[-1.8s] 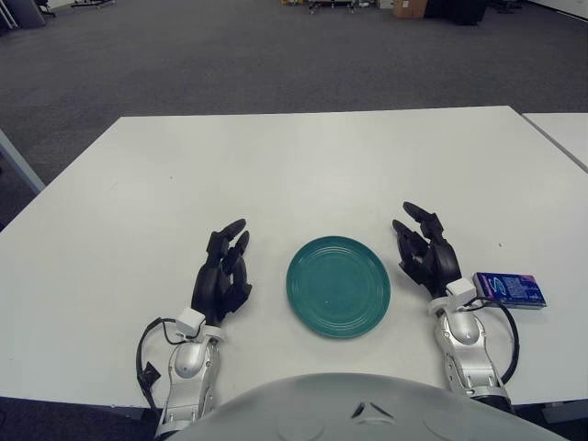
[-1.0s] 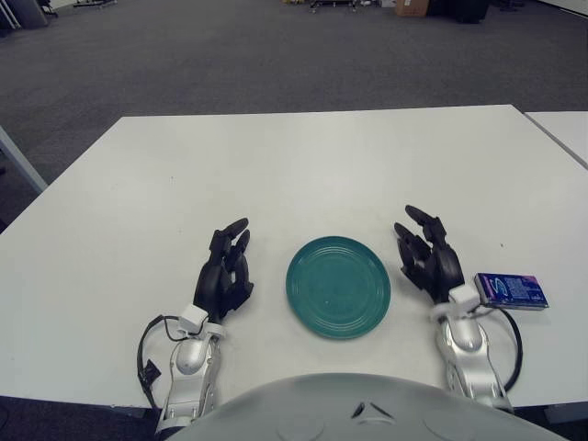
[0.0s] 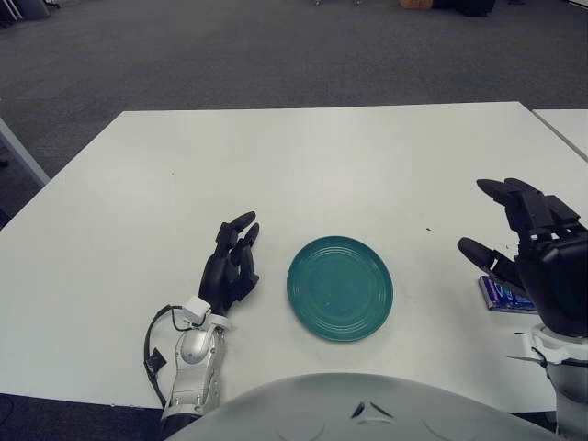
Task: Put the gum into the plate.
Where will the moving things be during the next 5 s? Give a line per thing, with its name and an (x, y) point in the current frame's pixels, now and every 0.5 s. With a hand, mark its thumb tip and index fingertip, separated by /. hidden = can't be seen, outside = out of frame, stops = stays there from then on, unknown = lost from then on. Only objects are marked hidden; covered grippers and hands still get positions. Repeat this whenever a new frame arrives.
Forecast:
blue gum pack: (516, 295) (516, 295) (516, 295) (515, 294) (514, 293) (519, 291) (557, 293) (581, 297) (583, 306) (585, 314) (586, 317)
left robot hand: (247, 246)/(254, 213) (248, 244)/(258, 213) (249, 243)/(261, 212) (245, 243)/(257, 213) (241, 242)/(253, 213) (236, 242)/(248, 211) (233, 241)/(245, 211) (230, 240)/(242, 211) (227, 240)/(240, 210) stops
right robot hand: (458, 242)/(477, 181) (462, 265)/(480, 210) (466, 289)/(483, 239) (459, 290)/(476, 243) (453, 291)/(470, 246) (461, 288)/(476, 247) (500, 292)/(512, 256) (524, 299)/(534, 265) (526, 309)/(536, 274) (528, 319)/(538, 282) (529, 315)/(540, 293)

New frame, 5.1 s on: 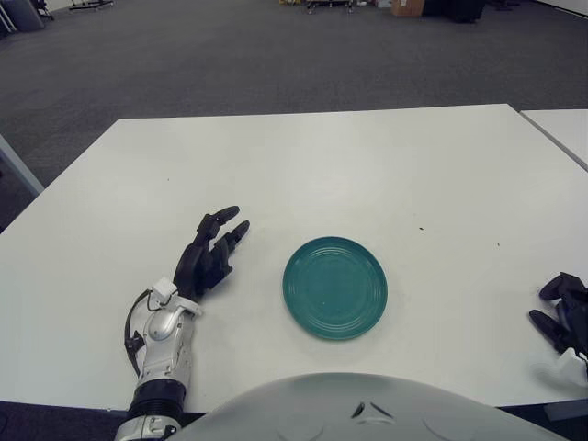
blue gum pack: (586, 317) hidden hidden hidden hidden hidden (571, 326) hidden hidden hidden hidden
right robot hand: (529, 312)/(540, 295) (519, 307)/(528, 308) (513, 304)/(522, 306) (511, 303)/(520, 305) (509, 301)/(518, 303) (479, 294)/(488, 294) (473, 295)/(482, 295) (474, 294)/(482, 291) (474, 294)/(481, 287) (494, 302)/(495, 254) (515, 311)/(515, 250)

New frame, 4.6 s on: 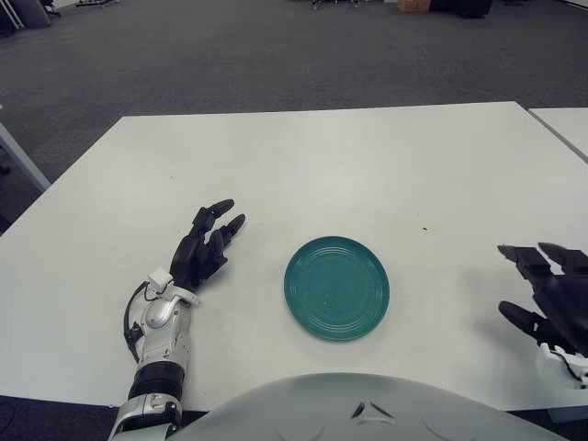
blue gum pack: hidden hidden (586, 335) (586, 337) (586, 339) (586, 341) (586, 338) hidden hidden (586, 293) (586, 295)
left robot hand: (217, 230)/(233, 200) (217, 229)/(233, 200) (217, 228)/(233, 200) (214, 228)/(231, 200) (211, 229)/(229, 201) (207, 228)/(225, 200) stops
right robot hand: (499, 304)/(498, 246) (520, 313)/(519, 251) (540, 322)/(540, 256) (561, 342)/(566, 279) (566, 356)/(577, 298) (557, 354)/(575, 305) (551, 340)/(572, 298) (539, 328)/(560, 288) (522, 317)/(541, 279) (507, 310)/(523, 272) (484, 298)/(498, 259)

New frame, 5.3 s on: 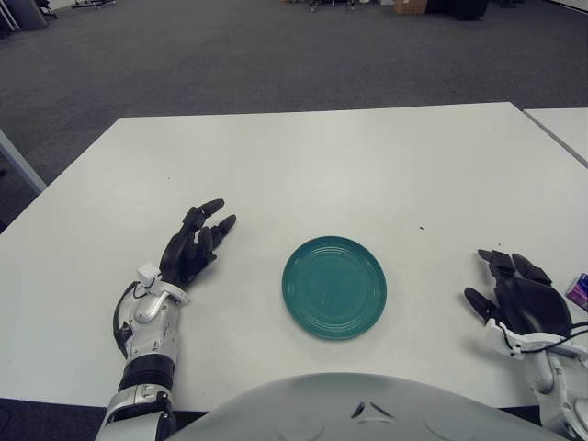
blue gum pack: (586, 296) (586, 296) (586, 297) hidden hidden (586, 301) (586, 301) (586, 301) (585, 299) (576, 294) (553, 285)
right robot hand: (465, 289)/(478, 250) (444, 284)/(455, 244) (455, 295)/(466, 251) (485, 303)/(500, 255) (523, 308)/(546, 259) (554, 316)/(582, 267) (562, 329)/(585, 281) (570, 342)/(586, 294) (553, 335)/(586, 296) (534, 329)/(575, 293) (511, 322)/(544, 283)

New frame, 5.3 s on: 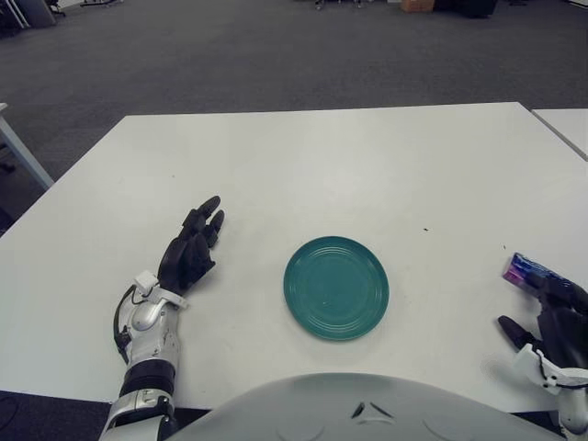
blue gum pack: (537, 279) (507, 269) (482, 264) (466, 261) (452, 260) (442, 259) (433, 257) (426, 256) (423, 256) (419, 262) (419, 264)
left robot hand: (199, 234)/(219, 197) (199, 234)/(219, 196) (200, 234)/(220, 196) (203, 239)/(224, 200) (208, 247)/(232, 205) (212, 250)/(236, 206) (215, 250)/(239, 206) (217, 251)/(242, 206) (217, 250)/(242, 206) (219, 249)/(243, 203) (223, 251)/(248, 206)
right robot hand: (498, 318)/(527, 277) (474, 312)/(498, 268) (455, 311)/(473, 264) (441, 311)/(456, 262) (429, 311)/(442, 261) (420, 309)/(432, 259) (412, 305)/(423, 256) (406, 302)/(416, 254) (403, 302)/(413, 254) (399, 311)/(408, 258) (398, 305)/(402, 242)

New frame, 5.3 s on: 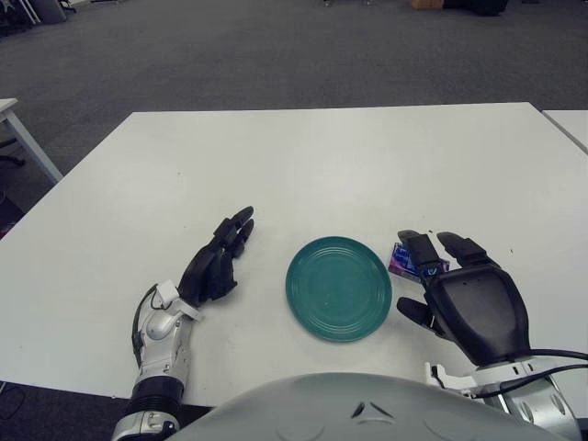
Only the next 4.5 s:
blue gum pack: (419, 265) (425, 258) (431, 252) (436, 245) stops
left robot hand: (225, 252)/(252, 207) (224, 252)/(249, 207) (222, 252)/(247, 207) (220, 253)/(244, 207) (217, 250)/(240, 205) (215, 249)/(239, 204) (214, 246)/(237, 201) (209, 243)/(231, 196) stops
right robot hand: (397, 301)/(398, 232) (406, 300)/(412, 238) (415, 298)/(427, 243) (424, 297)/(441, 248) (427, 297)/(444, 247) (429, 295)/(447, 244) (430, 290)/(447, 238) (438, 285)/(450, 233) (445, 277)/(458, 229) (447, 269)/(462, 225)

